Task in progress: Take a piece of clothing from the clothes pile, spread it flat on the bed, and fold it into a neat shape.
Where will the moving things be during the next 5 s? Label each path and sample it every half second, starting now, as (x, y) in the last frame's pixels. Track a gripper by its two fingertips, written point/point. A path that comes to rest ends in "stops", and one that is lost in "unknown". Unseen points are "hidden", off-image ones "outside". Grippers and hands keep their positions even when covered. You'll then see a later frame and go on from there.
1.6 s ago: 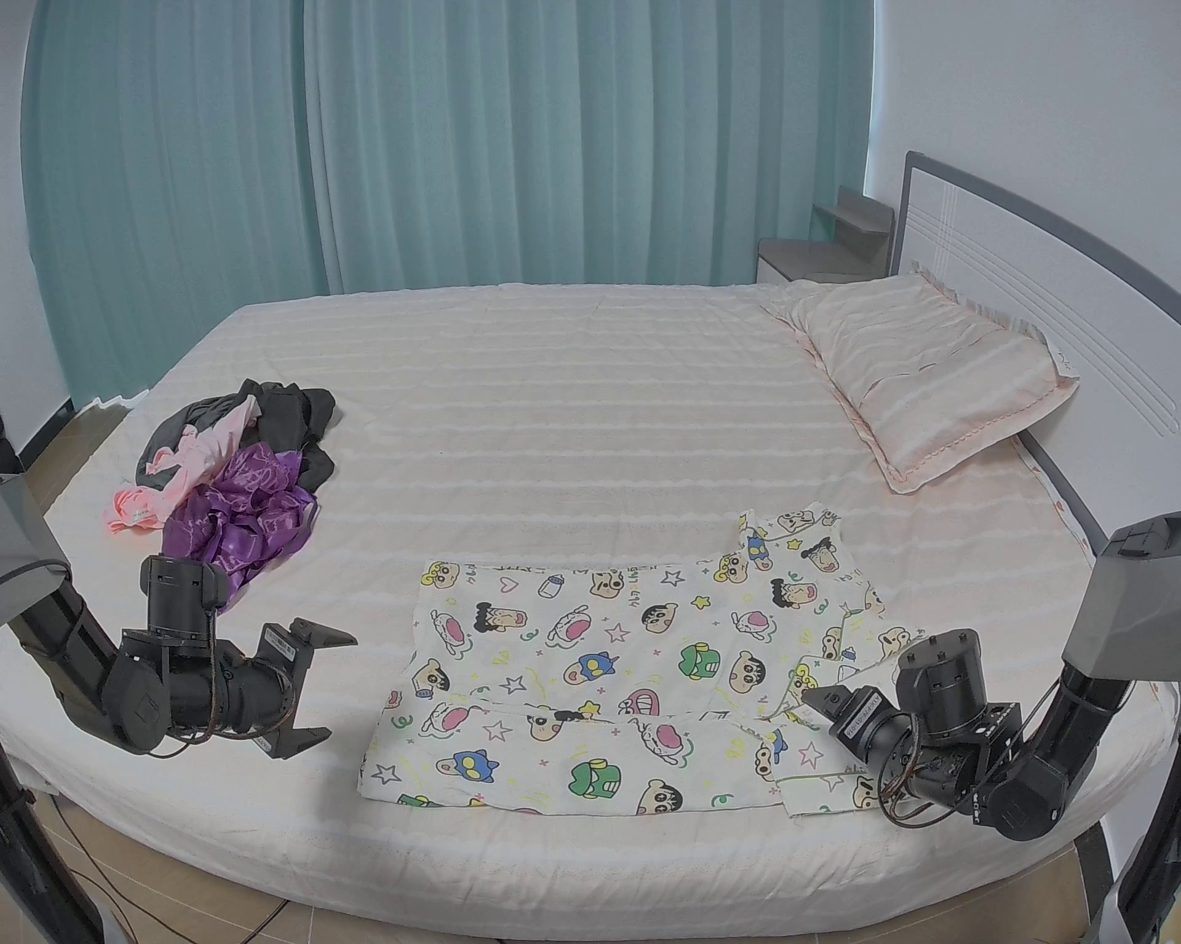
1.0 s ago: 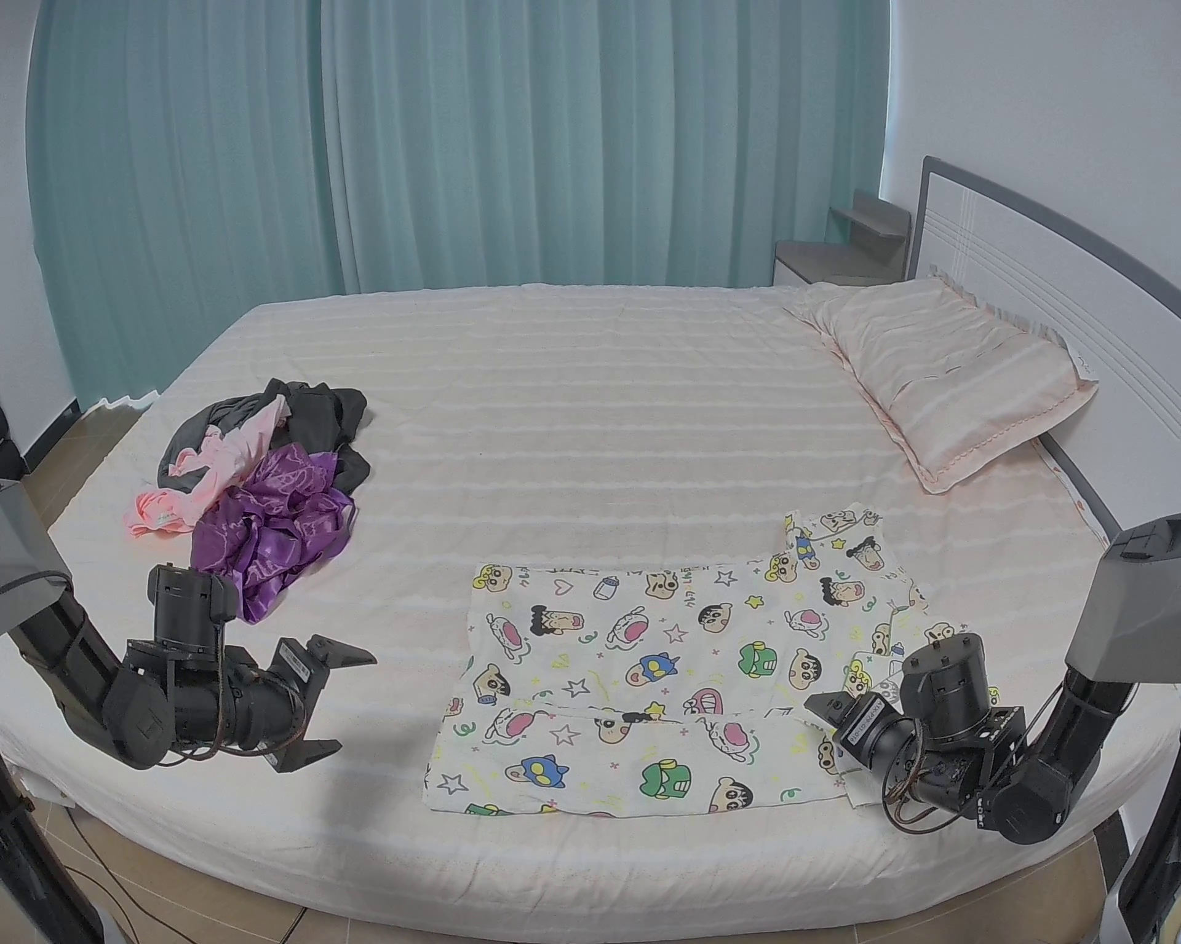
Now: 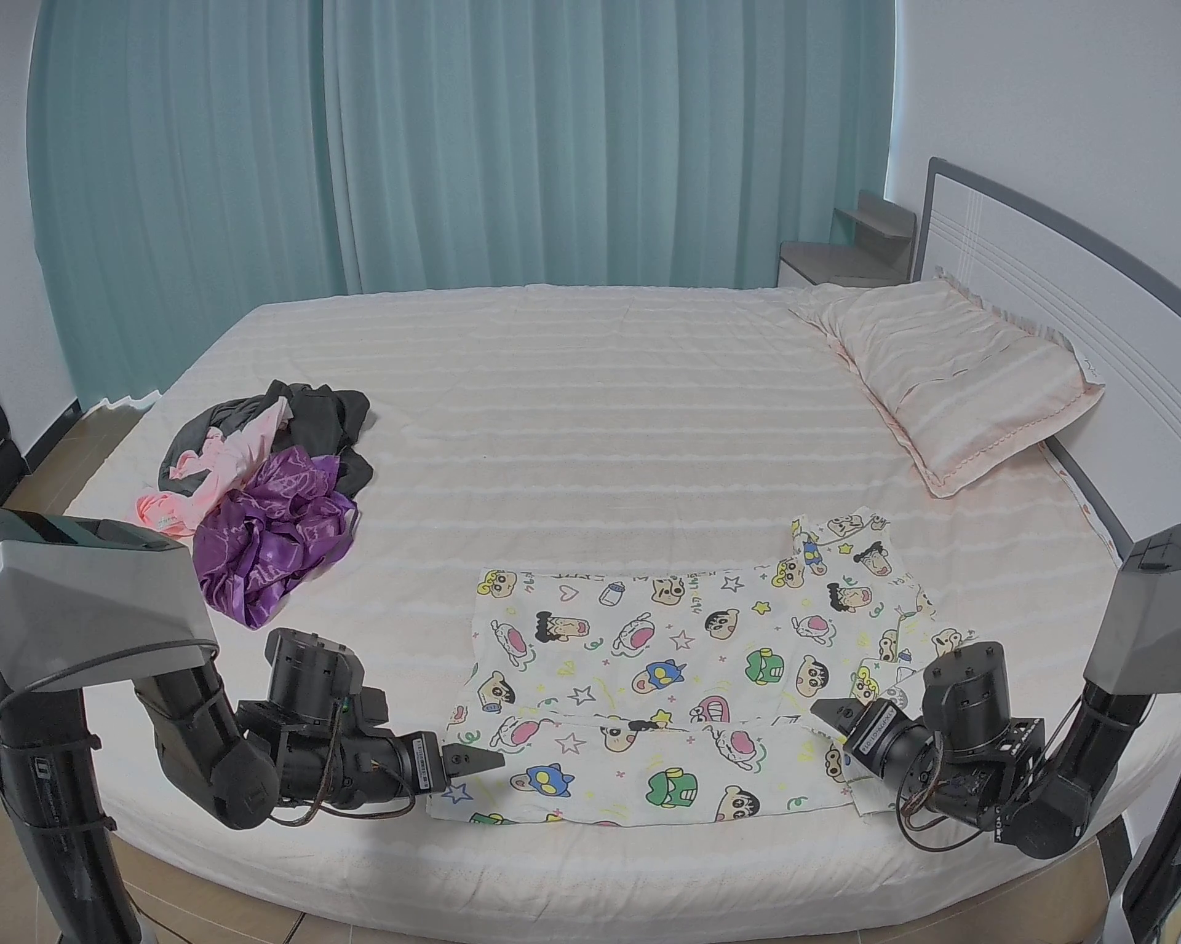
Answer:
white cartoon-print shirt: (714, 693) (714, 693) (714, 694) (713, 695) (712, 697) (714, 696) (677, 696) (647, 708) (641, 727) (634, 747) (633, 750)
robot's left gripper: (430, 775)/(501, 760) (437, 778)/(496, 766) (445, 799)/(449, 799) (437, 811)/(441, 811) (391, 803)/(467, 785) (389, 782)/(453, 735) (394, 775)/(457, 726) (379, 741)/(440, 686) (379, 721)/(433, 655) (360, 674)/(410, 608) (349, 621)/(403, 572)

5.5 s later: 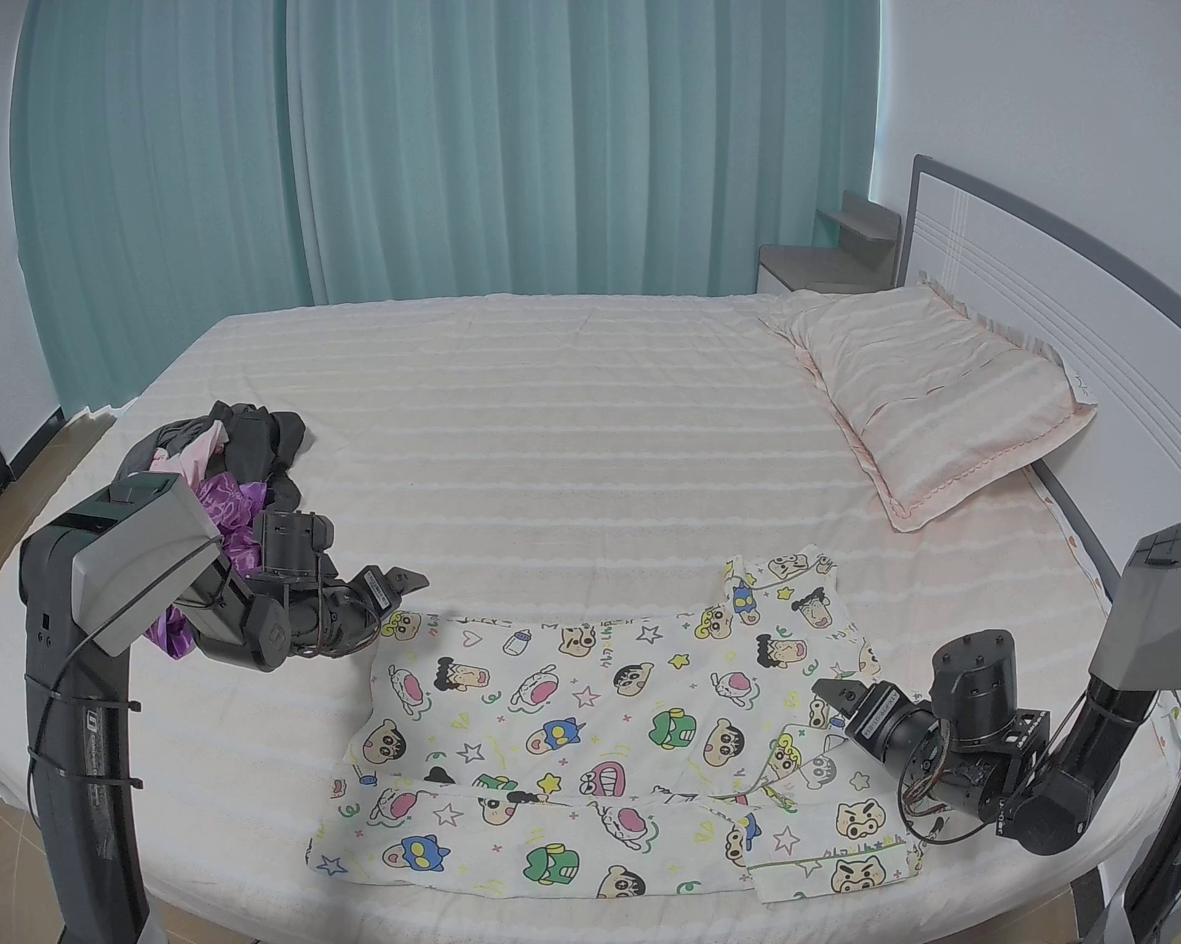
robot's left gripper: (373, 628)/(424, 584) (397, 637)/(447, 594) (421, 620)/(423, 618) (414, 621)/(417, 619) (418, 628)/(420, 626) (418, 625)/(420, 623) (407, 597)/(409, 595) (402, 580)/(405, 578) (401, 589)/(404, 587) (389, 605)/(391, 603) (373, 653)/(376, 651)
robot's right gripper: (820, 686)/(875, 738) (819, 686)/(874, 738) (826, 637)/(887, 682) (815, 566)/(873, 604) (786, 597)/(845, 622) (814, 603)/(817, 604) (819, 591)/(821, 592) (827, 584)/(829, 585) (829, 596)/(831, 597) (848, 587)/(849, 588) (873, 628)/(874, 629)

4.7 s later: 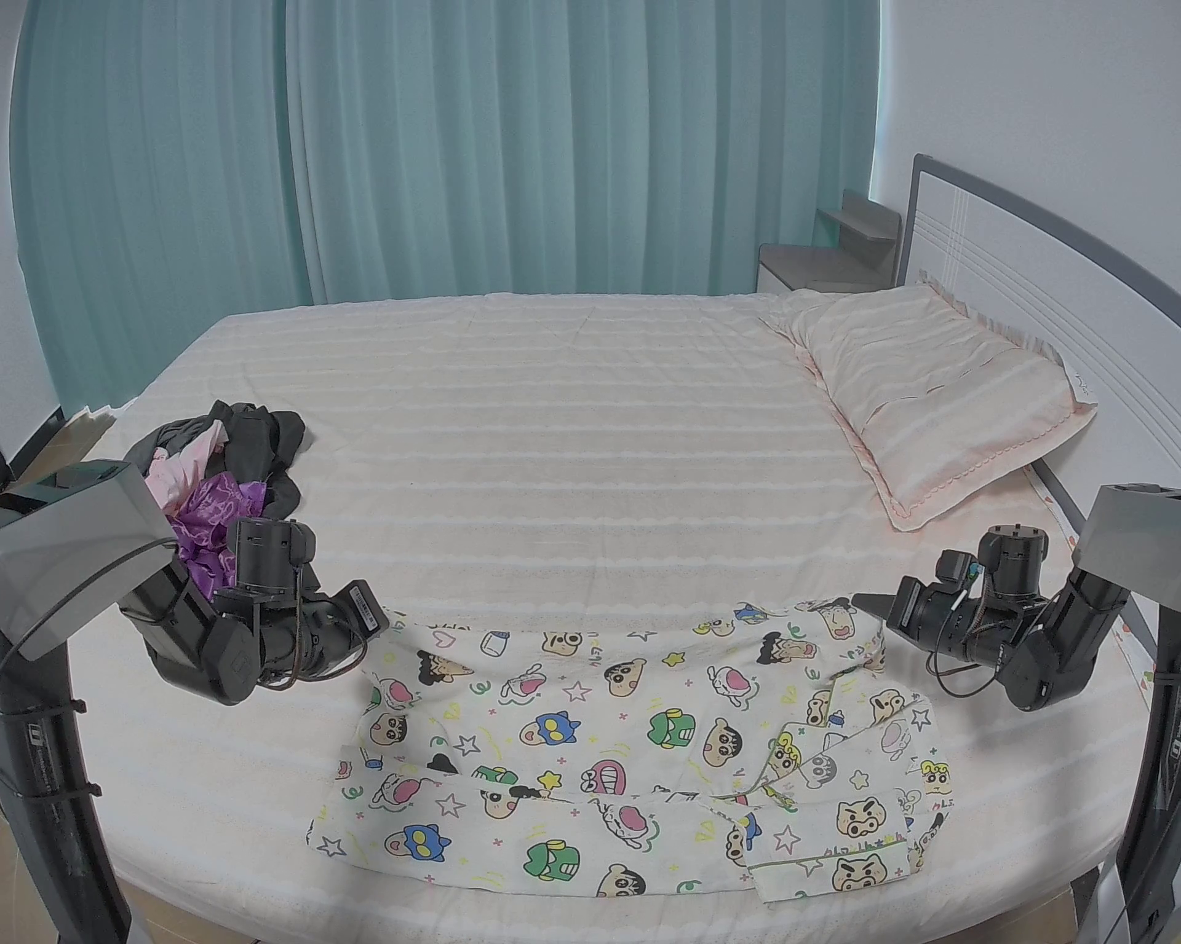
white cartoon-print shirt: (629, 760) (630, 779) (631, 795) stops
robot's left gripper: (382, 621)/(384, 619) (369, 674)/(372, 672) (369, 715)/(372, 713) (372, 752)/(375, 751) (324, 769)/(388, 741) (286, 743)/(322, 683) (303, 713)/(308, 626) (306, 719)/(312, 633) stops
robot's right gripper: (856, 598)/(858, 599) (882, 659)/(884, 660) (881, 738)/(882, 738) (875, 787)/(877, 787) (870, 780)/(910, 780) (907, 731)/(949, 753) (872, 743)/(919, 763) (852, 746)/(893, 760) (893, 765)/(895, 765) (894, 757)/(917, 764) (895, 681)/(946, 698)

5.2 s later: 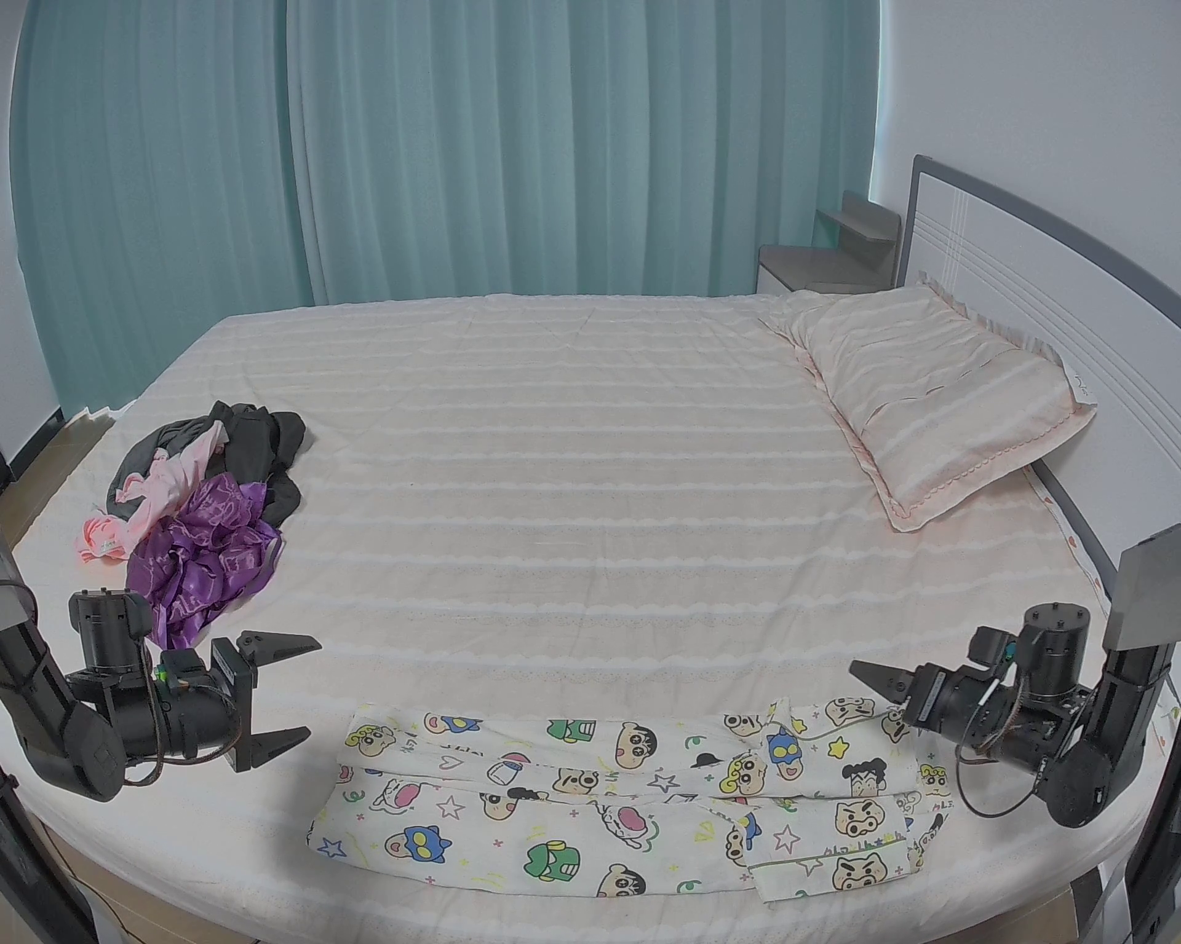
white cartoon-print shirt: (635, 800) (635, 800) (635, 800) (643, 787) (656, 765) (670, 743) (688, 736) (709, 741) (731, 745) stops
robot's left gripper: (308, 727)/(317, 645) (309, 734)/(320, 654) (309, 736)/(320, 655) (311, 739)/(324, 659) (312, 738)/(324, 658) (311, 737)/(324, 657) (311, 731)/(324, 651) (406, 675)/(443, 607) (472, 687)/(533, 651) (480, 691)/(545, 663) (500, 699)/(504, 699)
robot's right gripper: (856, 666)/(909, 684) (803, 702)/(858, 726) (821, 681)/(872, 712) (869, 687)/(911, 731) stops

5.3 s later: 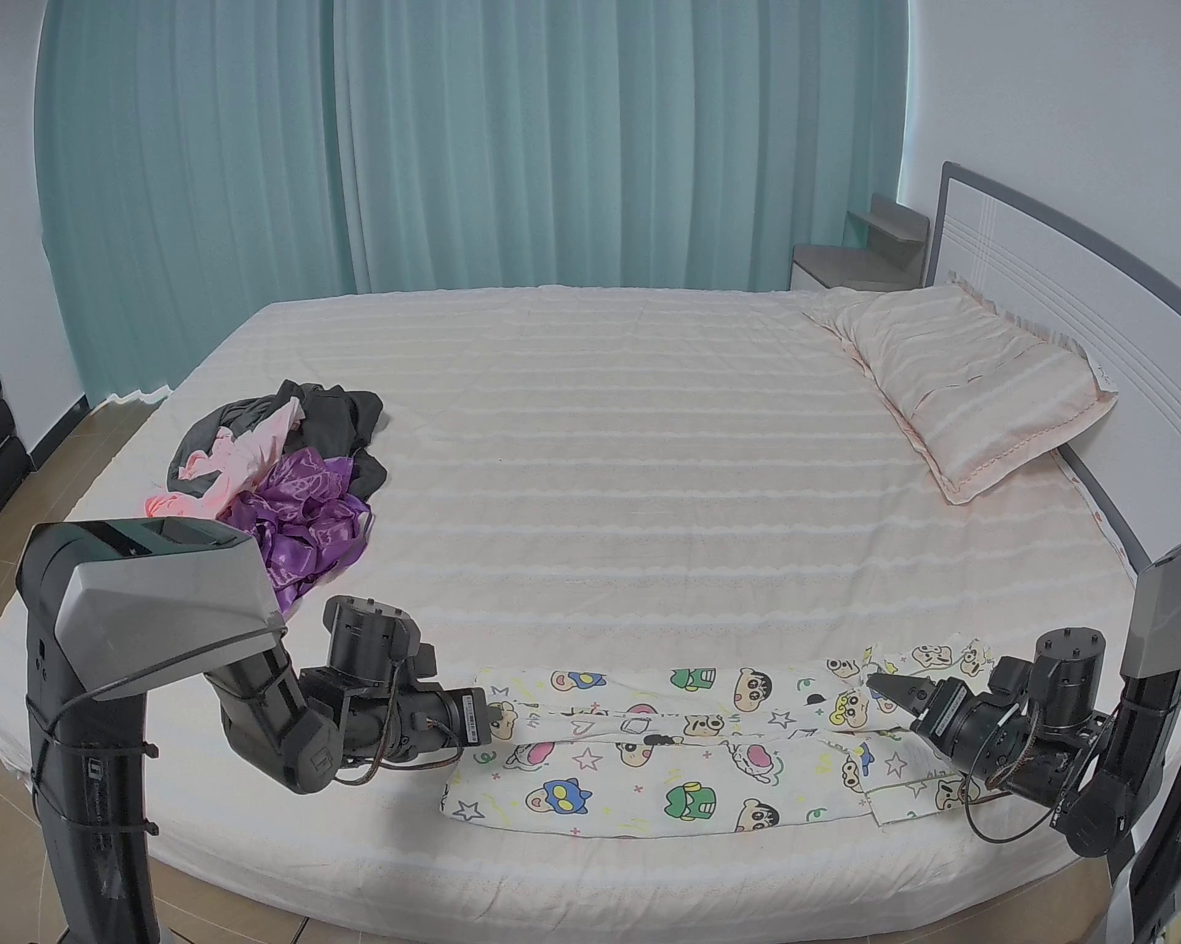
robot's left gripper: (494, 711)/(497, 711) (491, 709)/(494, 709) (491, 745)/(495, 745) (442, 768)/(514, 773) (440, 692)/(496, 658) (459, 696)/(519, 658) (472, 702)/(534, 669) (495, 686)/(498, 685) (493, 648)/(496, 647) (498, 625)/(500, 623) (466, 654)/(518, 617)

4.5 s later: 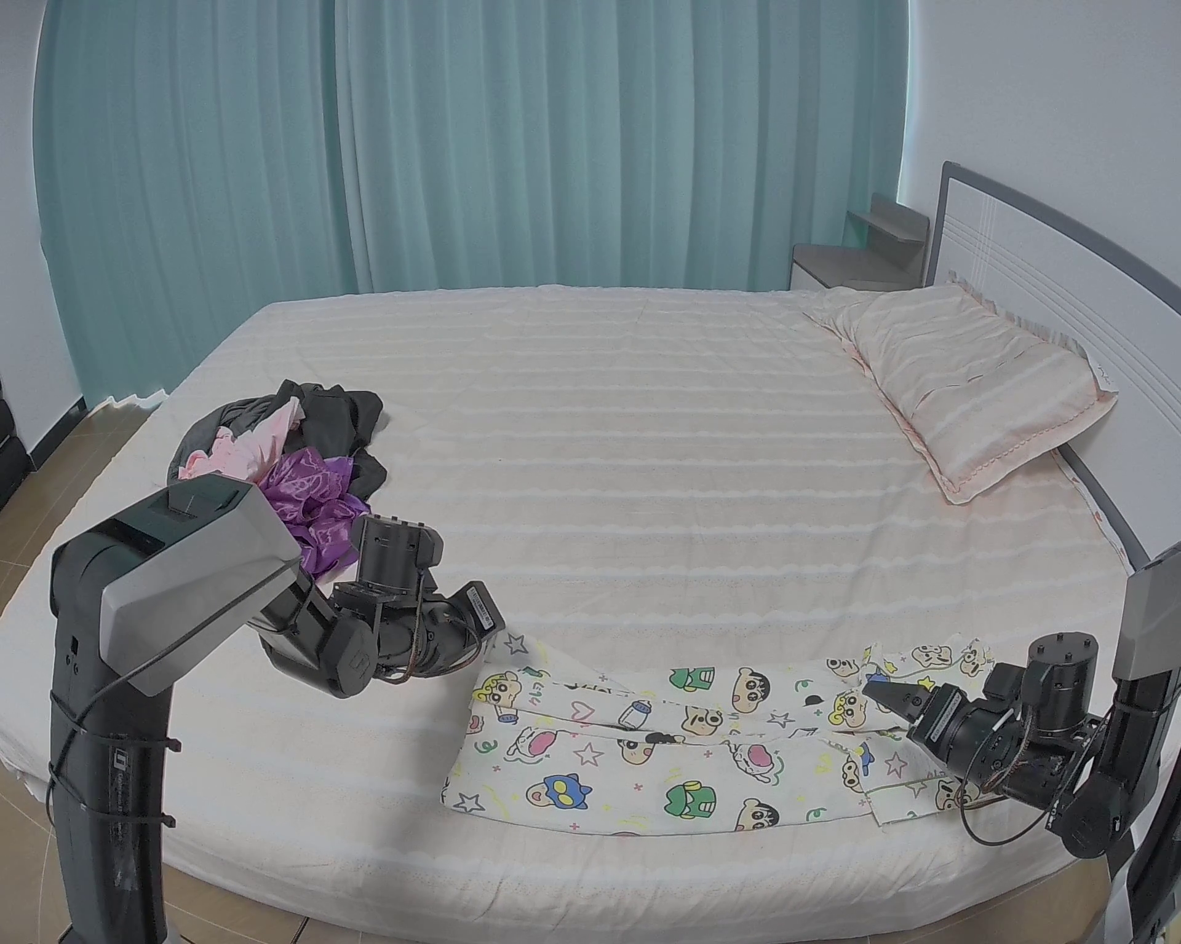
white cartoon-print shirt: (725, 739) (725, 741) (725, 741) (725, 741) (725, 741) (704, 739) (683, 736) (662, 734) (546, 730) (532, 728) (519, 726)
robot's left gripper: (498, 625)/(500, 623) (466, 654)/(518, 617) (438, 684)/(502, 645) (473, 705)/(546, 688) (477, 711)/(551, 698) (511, 711)/(516, 711) (490, 703)/(494, 702) (418, 683)/(422, 681) (283, 644)/(286, 641) (214, 610)/(216, 607) (347, 607)/(352, 605)

